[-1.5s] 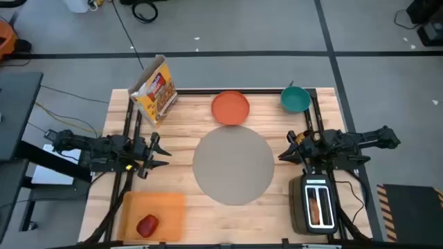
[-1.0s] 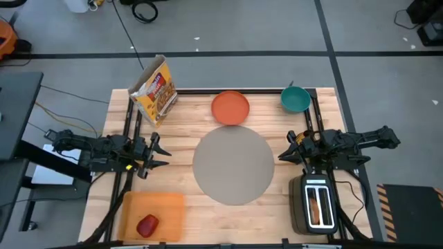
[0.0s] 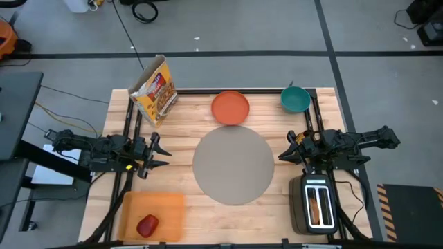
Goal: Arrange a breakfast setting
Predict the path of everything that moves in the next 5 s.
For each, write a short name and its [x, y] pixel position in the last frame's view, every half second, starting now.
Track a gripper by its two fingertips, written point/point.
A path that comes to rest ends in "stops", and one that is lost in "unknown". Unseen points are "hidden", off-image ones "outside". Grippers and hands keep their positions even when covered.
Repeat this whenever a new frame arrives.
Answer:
robot's left gripper: [172, 156]/[169, 163] [172, 156]/[169, 163] [172, 156]/[169, 163] [172, 156]/[169, 163] [172, 156]/[169, 163] [172, 156]/[169, 163] [168, 147]/[166, 154] [160, 141]/[154, 146] [156, 137]/[151, 142] [156, 136]/[151, 142] [156, 133]/[152, 138]
robot's right gripper: [279, 158]/[278, 157] [279, 158]/[278, 157] [279, 158]/[278, 157] [279, 158]/[278, 156] [289, 131]/[288, 130] [276, 127]/[276, 127] [263, 121]/[265, 120] [279, 105]/[287, 102] [281, 107]/[288, 104] [281, 109]/[286, 108] [282, 108]/[282, 108]

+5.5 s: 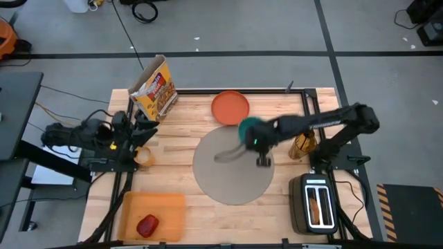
teal bowl: [254, 131] [240, 152] stops
yellow cereal box: [154, 92] [154, 92] [154, 92] [154, 92] [154, 92] [154, 93] [155, 93] [157, 91] [168, 86] [188, 81] [191, 75]
robot's left gripper: [160, 122]/[158, 129] [156, 97]/[159, 105] [151, 88]/[156, 94] [150, 79]/[159, 83] [156, 71]/[165, 75] [154, 69]/[164, 73] [152, 73]/[162, 76] [164, 87]/[166, 89] [173, 81]/[173, 81] [175, 76]/[175, 76] [167, 75]/[167, 75]
robot's right gripper: [253, 152]/[253, 151] [239, 167]/[239, 167] [239, 168]/[238, 164] [229, 159]/[229, 144] [227, 141]/[229, 125] [227, 137]/[228, 121] [225, 126]/[227, 112] [223, 125]/[225, 110] [235, 111]/[236, 97] [244, 108]/[247, 92] [245, 109]/[249, 95]

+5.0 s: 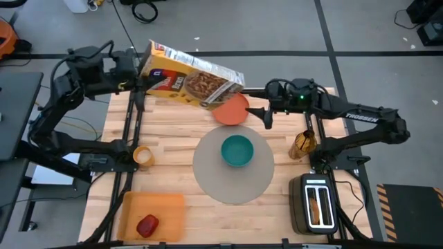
yellow cereal box: [191, 75] [195, 70] [210, 81] [217, 79] [225, 86] [245, 99] [271, 116] [284, 131] [286, 133] [282, 130] [277, 126]
robot's left gripper: [167, 75]/[167, 75] [167, 73]/[167, 73] [181, 81]/[181, 81] [193, 82]/[193, 83] [193, 82]/[193, 88] [166, 69]/[166, 84] [186, 81]/[186, 94] [212, 102]/[211, 114] [208, 116]/[211, 126] [203, 119]/[207, 128] [203, 115]/[207, 123]
robot's right gripper: [245, 109]/[249, 95] [239, 97]/[242, 79] [243, 92]/[241, 74] [247, 82]/[245, 73] [252, 81]/[251, 74] [276, 90]/[274, 83] [301, 106]/[298, 99] [311, 122]/[308, 115] [309, 122]/[307, 116] [301, 119]/[299, 114] [297, 116]/[295, 110]

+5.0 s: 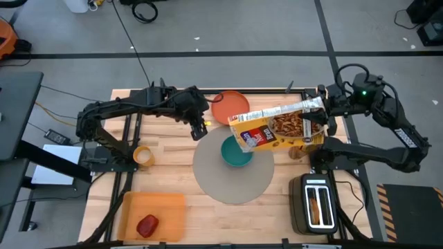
yellow cereal box: [277, 126] [269, 127] [263, 127] [260, 129] [258, 130] stops
robot's left gripper: [203, 115]/[207, 123] [196, 110]/[200, 119] [189, 111]/[193, 119] [192, 112]/[196, 121] [192, 110]/[197, 119] [192, 110]/[197, 119] [192, 110]/[197, 119] [192, 110]/[197, 119] [195, 109]/[199, 118] stops
robot's right gripper: [297, 116]/[295, 110] [287, 119]/[286, 112] [281, 121]/[280, 114] [278, 125]/[276, 118] [274, 125]/[273, 117] [268, 127]/[267, 119] [269, 128]/[267, 120] [271, 127]/[269, 119] [274, 128]/[273, 120] [275, 129]/[273, 121] [270, 127]/[269, 119]

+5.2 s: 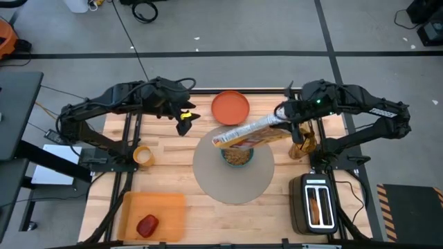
yellow cereal box: [255, 132] [256, 133] [262, 124] [265, 127] [278, 125] [292, 119] [299, 100] [292, 79] [258, 77] [228, 82] [219, 69]
robot's left gripper: [196, 108]/[200, 117] [190, 105]/[193, 115] [186, 98]/[189, 108] [195, 113]/[197, 124] [208, 128]/[209, 139] [212, 131]/[212, 142] [202, 122]/[201, 134] [220, 106]/[222, 121] [220, 103]/[221, 121] [214, 96]/[216, 115] [201, 83]/[202, 90]
robot's right gripper: [270, 127]/[268, 119] [272, 127]/[271, 120] [283, 120]/[282, 112] [284, 122]/[284, 115] [302, 118]/[301, 111] [315, 114]/[312, 107] [336, 100]/[332, 92] [338, 84]/[333, 73] [309, 85]/[304, 74] [278, 88]/[274, 79] [269, 90]/[265, 77]

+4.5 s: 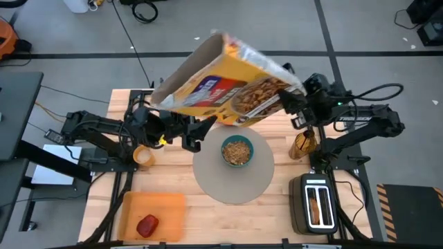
yellow cereal box: [228, 82] [219, 69] [210, 55] [175, 64] [157, 82] [146, 89] [146, 89] [145, 90] [146, 93] stops
robot's left gripper: [214, 96]/[216, 115] [201, 83]/[202, 90] [193, 71]/[193, 72] [168, 75]/[169, 76] [153, 94]/[153, 94] [143, 102]/[145, 102] [146, 103]/[154, 105] [142, 101]/[154, 104] [139, 97]/[152, 100] [139, 92]/[150, 100] [146, 132]/[150, 141]
robot's right gripper: [278, 88]/[274, 79] [269, 90]/[265, 77] [278, 80]/[275, 57] [289, 69]/[293, 48] [278, 75]/[281, 53] [232, 97]/[235, 77] [229, 103]/[231, 82] [230, 104]/[233, 83] [235, 101]/[238, 81] [242, 106]/[244, 84] [239, 109]/[243, 88]

